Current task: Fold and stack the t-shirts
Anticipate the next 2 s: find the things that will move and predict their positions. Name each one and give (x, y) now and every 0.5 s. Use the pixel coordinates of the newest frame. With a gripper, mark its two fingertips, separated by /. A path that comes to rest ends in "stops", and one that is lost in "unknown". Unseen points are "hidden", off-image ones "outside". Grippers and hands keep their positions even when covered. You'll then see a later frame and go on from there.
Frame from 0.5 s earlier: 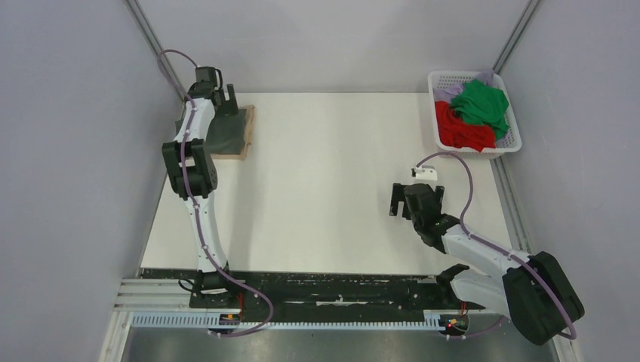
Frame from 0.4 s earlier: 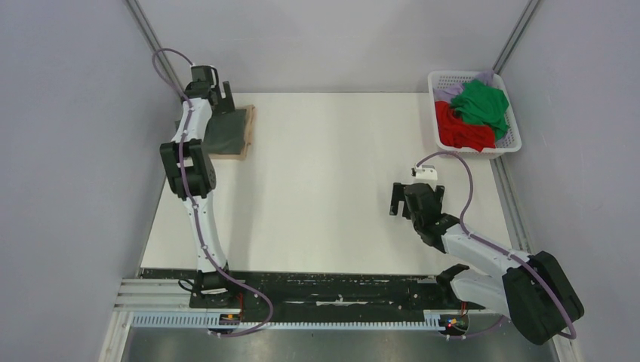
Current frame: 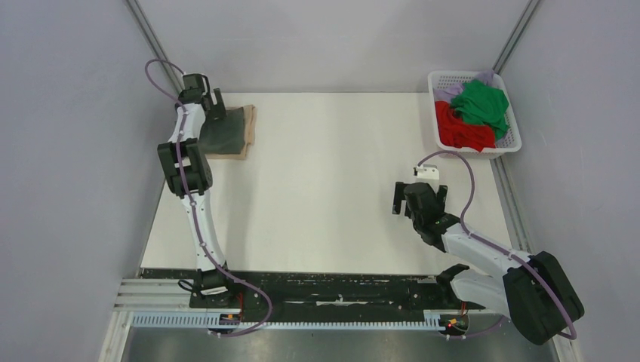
robot's left gripper: (198, 122)/(221, 116) (196, 124)/(218, 117) (189, 94)/(215, 86) (271, 143)/(298, 137) (258, 202)/(284, 197)

